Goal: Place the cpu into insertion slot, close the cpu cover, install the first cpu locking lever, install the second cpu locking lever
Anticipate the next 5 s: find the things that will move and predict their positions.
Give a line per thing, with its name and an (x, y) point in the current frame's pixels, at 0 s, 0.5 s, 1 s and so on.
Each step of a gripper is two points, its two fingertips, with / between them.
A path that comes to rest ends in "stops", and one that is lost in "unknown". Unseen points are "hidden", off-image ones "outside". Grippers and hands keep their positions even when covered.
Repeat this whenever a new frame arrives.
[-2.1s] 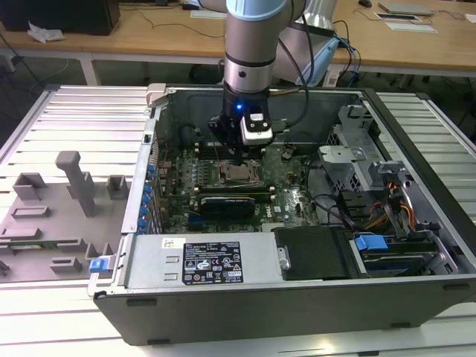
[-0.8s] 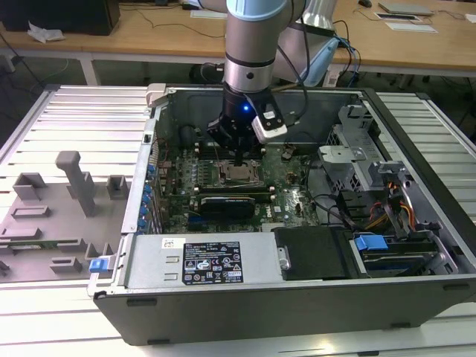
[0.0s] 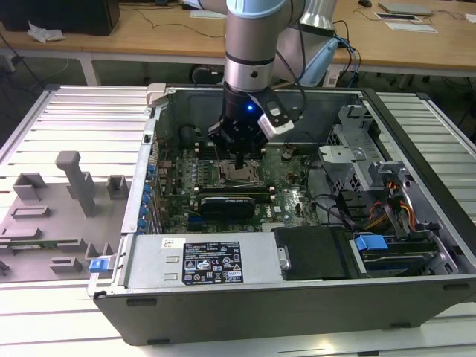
metal cpu locking lever: (252, 170) (252, 170) (252, 170) (252, 170) (251, 170) (248, 171) (244, 173) (241, 176) (239, 178) stops
gripper: (238, 166)/(238, 166) (240, 170)/(240, 170) (240, 170)/(240, 170) (240, 168)/(240, 168) (238, 169)/(238, 169) (232, 170)/(232, 170) (227, 171)/(227, 171) stops

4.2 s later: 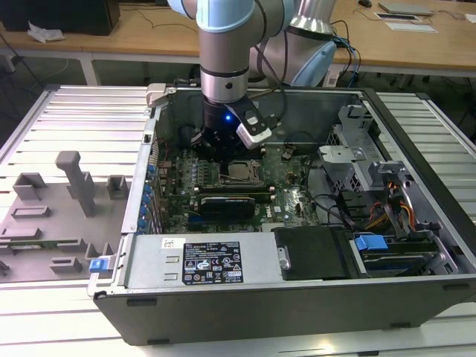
gripper: (224, 174)/(224, 174) (226, 174)/(226, 174) (227, 174)/(227, 174) (227, 173)/(227, 173) (228, 171)/(228, 172) (233, 171)/(233, 171) (237, 171)/(237, 171) (238, 166)/(238, 166) (238, 159)/(238, 159) stops

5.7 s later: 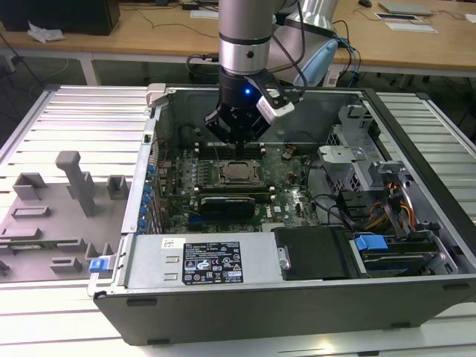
metal cpu locking lever: (215, 148) (215, 148) (215, 148) (215, 148) (215, 148) (215, 148) (215, 148) (219, 149) (225, 151) (230, 153) (234, 154)
gripper: (239, 157)/(238, 157) (238, 157)/(238, 157) (231, 157)/(230, 157) (218, 157)/(217, 157) (212, 153)/(212, 153) (209, 149)/(208, 149) (208, 144)/(207, 144) (208, 141)/(208, 141) (214, 141)/(214, 141) (225, 142)/(225, 142) (233, 142)/(232, 142)

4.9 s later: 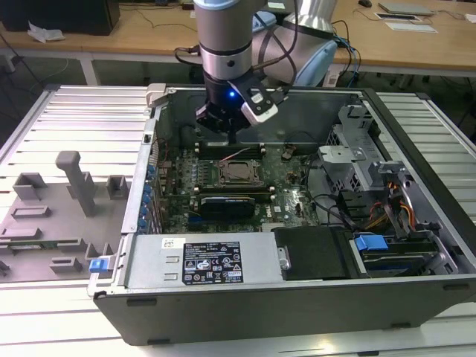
gripper: (232, 142)/(231, 142) (235, 142)/(234, 142) (234, 139)/(234, 139) (235, 144)/(234, 144) (235, 148)/(235, 148) (236, 150)/(236, 150) (237, 151)/(237, 151) stops

